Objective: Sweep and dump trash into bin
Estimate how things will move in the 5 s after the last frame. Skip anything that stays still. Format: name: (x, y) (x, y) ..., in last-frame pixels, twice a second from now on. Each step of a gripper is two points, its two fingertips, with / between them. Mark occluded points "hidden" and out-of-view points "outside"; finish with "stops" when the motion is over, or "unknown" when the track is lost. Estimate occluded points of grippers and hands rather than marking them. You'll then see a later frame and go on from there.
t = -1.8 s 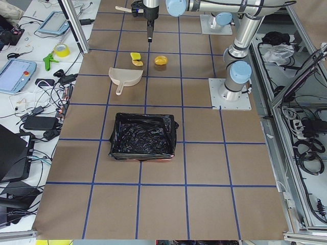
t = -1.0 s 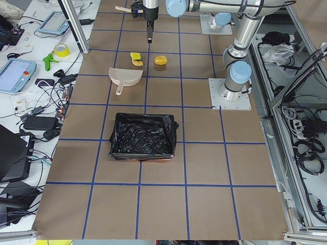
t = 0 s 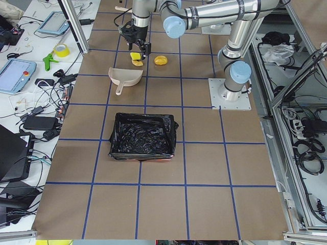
beige dustpan: (125, 79) (125, 79) (125, 79) (125, 79) (125, 79) (125, 79) (125, 79) (124, 78) (124, 78) (127, 76) (132, 73)
robot's left gripper: (143, 59)/(131, 50) (144, 70)/(129, 67) (134, 78)/(120, 76) (126, 85)/(112, 82) (127, 82)/(113, 81) (127, 85)/(113, 85) (128, 89)/(115, 88) (123, 89)/(117, 89) (120, 88)/(115, 87) (124, 85)/(119, 84) (127, 82)/(122, 80)
robot's right gripper: (121, 3)/outside (119, 12)/(119, 5) (121, 14)/(119, 9) (123, 14)/(121, 9) (122, 14)/(121, 11) stops

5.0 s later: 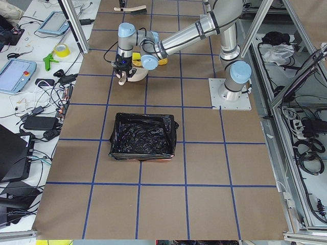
beige hand brush with black bristles: (133, 9) (132, 8) (131, 14) (129, 24) (128, 33) (128, 39) (128, 45) (126, 51) (125, 55) (125, 52) (133, 48)
yellow sponge: (135, 56) (135, 56) (135, 56) (135, 56) (135, 56) (135, 56) (135, 56) (134, 60) (133, 65) (132, 68) hidden
small croissant: (137, 63) (137, 63) (137, 63) (137, 63) (137, 63) (137, 63) (137, 63) (136, 67) (134, 72) (133, 73) hidden
robot's left gripper: (127, 82)/(122, 80) (130, 81)/(125, 80) (131, 81)/(127, 80) (134, 82)/(129, 81) stops
robot's right gripper: (122, 12)/(121, 10) (121, 10)/(120, 8) (120, 9)/(120, 7) (119, 20)/(120, 19) (117, 33)/(119, 31) (118, 40)/(120, 38) (118, 44)/(119, 42) (117, 48)/(118, 47) (115, 53)/(117, 52) (116, 54)/(117, 52) (121, 40)/(122, 39)

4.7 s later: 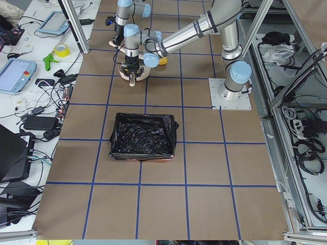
beige dustpan: (134, 73) (138, 73) (141, 73) (147, 74) (153, 75) (158, 77) (158, 76) stops
beige hand brush with black bristles: (125, 52) (139, 45) (153, 39) (157, 40) (158, 44) (160, 47) (159, 51) (157, 55) (151, 58) (147, 63) (149, 61)
yellow sponge: (132, 69) hidden hidden hidden hidden hidden hidden hidden (151, 65) (148, 70) (148, 70)
small croissant: (133, 74) hidden hidden hidden hidden hidden hidden hidden hidden (155, 76) (154, 75)
orange-yellow potato-shaped lump: (161, 60) hidden hidden hidden hidden hidden hidden hidden (159, 69) (159, 71) hidden
robot's left gripper: (136, 82)/(131, 82) (135, 79)/(130, 79) (139, 81)/(134, 80) (150, 87)/(145, 86) (158, 88)/(153, 88) (160, 87)/(155, 86) (160, 85)/(155, 85) stops
robot's right gripper: (117, 50)/(118, 48) (127, 36)/(128, 35) (142, 33)/(144, 32) (148, 35)/(150, 33) (150, 40)/(151, 38) (149, 44)/(151, 43) (147, 49)/(149, 48) (145, 52)/(147, 50) (139, 55)/(140, 53) (136, 60)/(138, 58) (138, 61)/(139, 59)

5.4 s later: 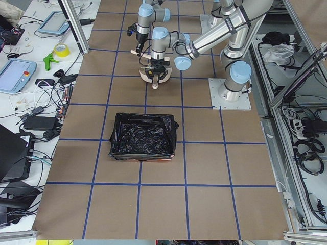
beige dustpan: (155, 75) (155, 73) (154, 72) (153, 69) (151, 63) (145, 54) (134, 53) (128, 56) (127, 67) (127, 79) (131, 95)
beige hand brush with black bristles: (152, 58) (152, 55) (153, 52) (152, 47) (150, 39) (144, 19) (138, 12) (134, 8) (134, 10) stops
yellow sponge: (149, 69) (149, 67) (149, 64) (148, 61) (145, 57) (138, 48) (131, 47) (126, 50) (126, 61) (125, 72) (130, 88)
small croissant: (153, 75) (152, 72) (152, 70) (150, 67) (148, 63) (140, 56) (131, 55) (125, 59) (125, 71) (124, 83) (128, 99)
orange-yellow potato-shaped lump: hidden hidden hidden hidden hidden (141, 42) (134, 41) (129, 43) (129, 54) (129, 65) (134, 81)
robot's left gripper: (158, 85)/(153, 84) (156, 84)/(152, 83) (156, 82)/(151, 82) (155, 80)/(150, 80) (154, 75)/(149, 75) (147, 69)/(142, 68) (140, 66)/(135, 66) (137, 74)/(131, 75) (137, 86)/(131, 87) (140, 99)/(133, 99) (144, 117)/(137, 118)
robot's right gripper: (139, 57)/(140, 55) (139, 54)/(140, 52) (140, 51)/(141, 49) (140, 48)/(141, 46) (139, 39)/(139, 37) (132, 20)/(132, 18) (125, 8)/(125, 7) (122, 8)/(122, 7) (121, 10)/(121, 8) stops

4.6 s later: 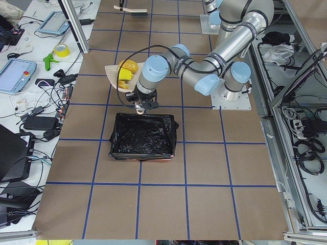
beige dustpan: (127, 81) (132, 98) (137, 116) (141, 132) (142, 141) (139, 141) (136, 143) (134, 146) (130, 132) (127, 114) (124, 96)
yellow sponge: (125, 74) (131, 91) (136, 108) (141, 124) (143, 133) hidden hidden (143, 129) (142, 129) (140, 130) (138, 131)
small croissant: (124, 85) (129, 102) (134, 119) (139, 135) (141, 143) hidden hidden (139, 134) (139, 138) (137, 143) (136, 146)
orange-yellow potato-shaped lump: (129, 66) (135, 84) (141, 101) (147, 117) (151, 127) (153, 127) (153, 128) (149, 132) stops
robot's left gripper: (140, 102)/(134, 102) (145, 120)/(138, 121) (150, 138)/(143, 138) (151, 154)/(144, 154) (148, 167)/(141, 166) (135, 161)/(128, 158) (124, 152)/(117, 149) (119, 150)/(113, 146) (115, 146)/(110, 141) (107, 121)/(102, 116) (108, 93)/(103, 88)
robot's right gripper: (121, 11)/(121, 9) (121, 12)/(122, 10) (122, 13)/(122, 9) (122, 13)/(123, 8) (122, 11)/(124, 5) outside outside outside outside outside outside

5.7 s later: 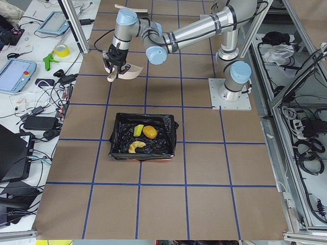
robot's left gripper: (117, 78)/(111, 76) (120, 82)/(114, 80) (122, 86)/(117, 86) (124, 89)/(119, 88) (125, 89)/(120, 89) (126, 88)/(121, 88) (126, 88)/(121, 88) (127, 86)/(117, 84) (124, 77)/(111, 70) (123, 67)/(112, 58) (127, 61)/(121, 51)

